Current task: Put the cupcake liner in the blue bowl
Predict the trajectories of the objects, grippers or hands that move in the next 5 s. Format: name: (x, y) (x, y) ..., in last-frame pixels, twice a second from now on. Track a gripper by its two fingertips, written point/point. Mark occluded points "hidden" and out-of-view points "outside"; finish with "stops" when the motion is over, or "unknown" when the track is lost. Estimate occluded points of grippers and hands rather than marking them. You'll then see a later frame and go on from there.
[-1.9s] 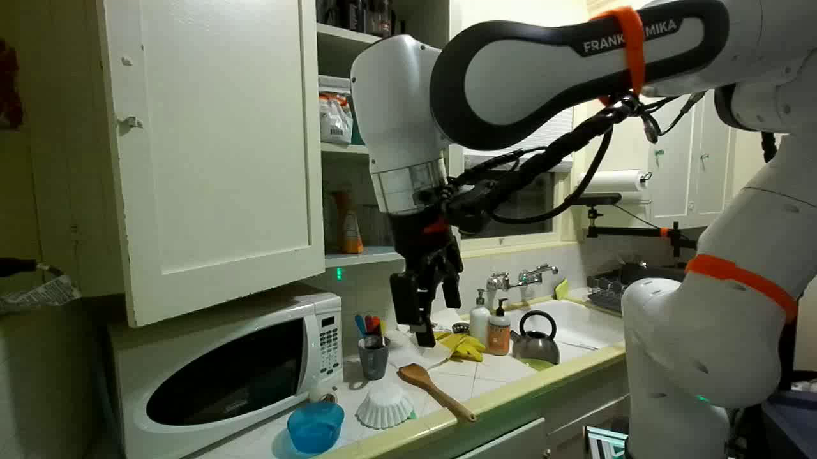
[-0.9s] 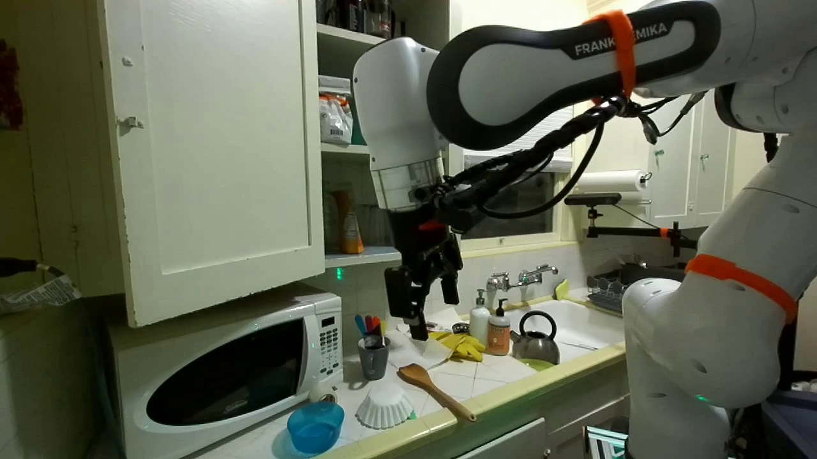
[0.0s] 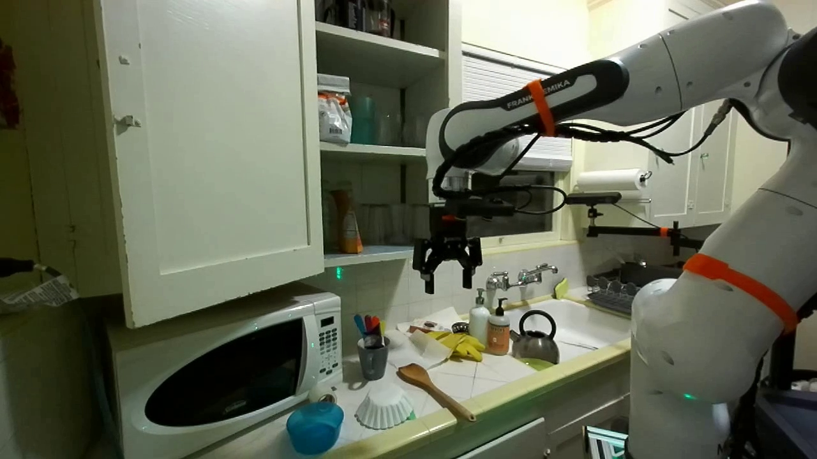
gripper: (466, 289)/(432, 295) (464, 289)/(430, 295) (459, 310)/(428, 311) (478, 340)/(453, 340) (473, 342)/(448, 343) (469, 373)/(445, 368) (465, 378)/(440, 373) (440, 387)/(417, 373) (435, 404)/(413, 390) (421, 407)/(399, 393) (415, 406)/(394, 392)

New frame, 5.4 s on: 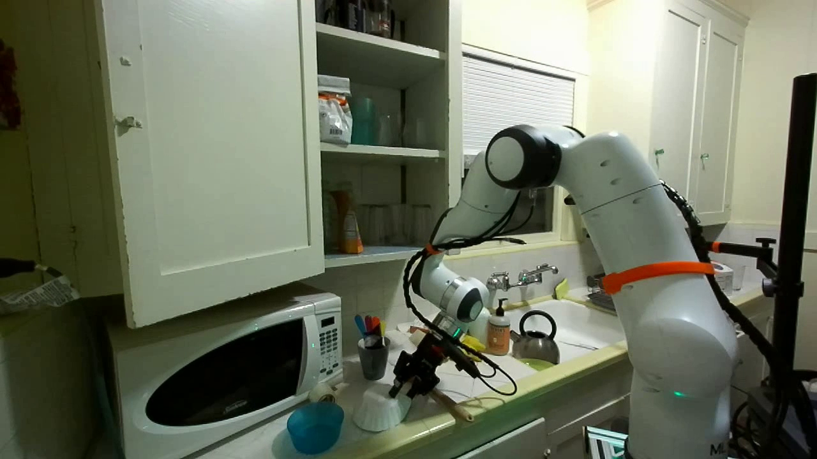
white cupcake liner: (382, 408) (382, 407) (392, 400) (383, 395) (375, 382) (368, 368) (354, 375) hidden hidden hidden hidden
gripper: (405, 406)/(393, 398) (395, 401)/(393, 400) (404, 392)/(403, 391) (393, 385)/(391, 385) (386, 368)/(385, 369) (378, 360)/(377, 361) (360, 369)/(359, 371) (366, 378)/(365, 380) (362, 368)/(361, 370) (352, 365)/(351, 368) (346, 370)/(345, 373)

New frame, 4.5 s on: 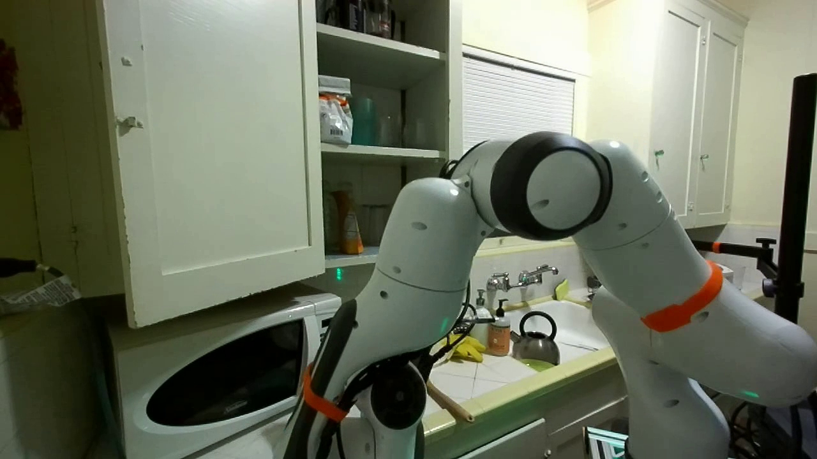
white cupcake liner: hidden hidden hidden hidden (305, 402) (301, 397) (306, 389) (322, 382) (325, 389) hidden hidden
gripper: (351, 366)/(350, 368) (346, 370)/(345, 372) (340, 387)/(339, 390) (333, 397)/(332, 400) (320, 400)/(319, 403) (312, 391)/(310, 400) (307, 390)/(306, 393) (328, 381)/(328, 384) (331, 384)/(331, 387) (322, 398)/(321, 400) (318, 394)/(312, 421)

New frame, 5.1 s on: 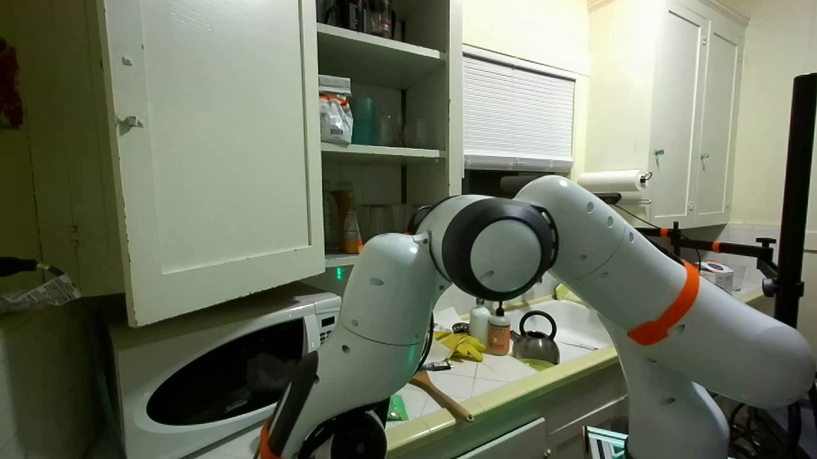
gripper: (315, 392)/(307, 423) (298, 362)/(278, 407) (288, 359)/(253, 399) (299, 335)/(261, 358) (320, 304)/(287, 306) (331, 318)/(302, 310) (337, 332)/(307, 325) (364, 346)/(330, 341) (373, 399)/(332, 404) (401, 341)/(371, 350) (402, 302)/(375, 302)

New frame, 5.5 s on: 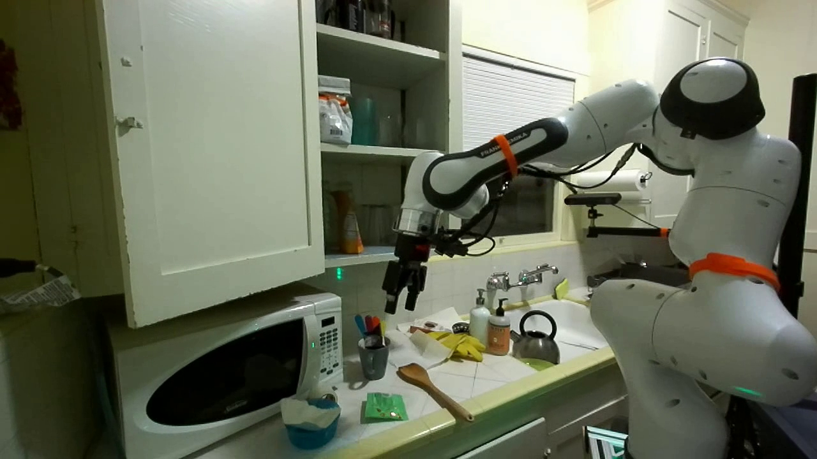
gripper: (409, 311)/(391, 314) (402, 316)/(390, 323) (385, 334)/(379, 339) (377, 352)/(374, 355) (372, 366)/(376, 373) (343, 384)/(344, 403) (332, 387)/(332, 406) (315, 402)/(312, 415) (301, 419)/(301, 422) (298, 421)/(298, 421) (313, 416)/(313, 417)

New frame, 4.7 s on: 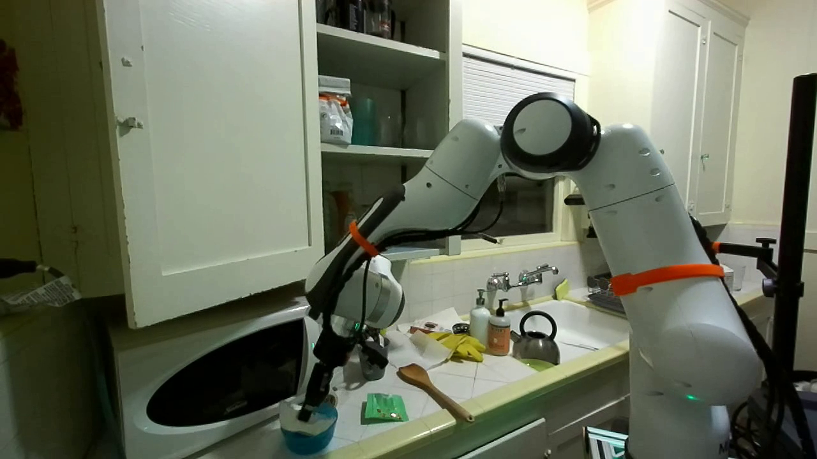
white cupcake liner: (304, 417) (316, 411) (320, 403) (330, 390) (343, 388) (335, 394) (325, 407) stops
gripper: (303, 419)/(303, 419) (315, 413)/(316, 414) (304, 403)/(304, 403) (324, 390)/(325, 390) (338, 398)/(338, 399) (331, 402)/(331, 403) (319, 422)/(320, 422) (316, 414)/(321, 428) (301, 405)/(307, 443) (302, 373)/(295, 408) (321, 373)/(306, 402)

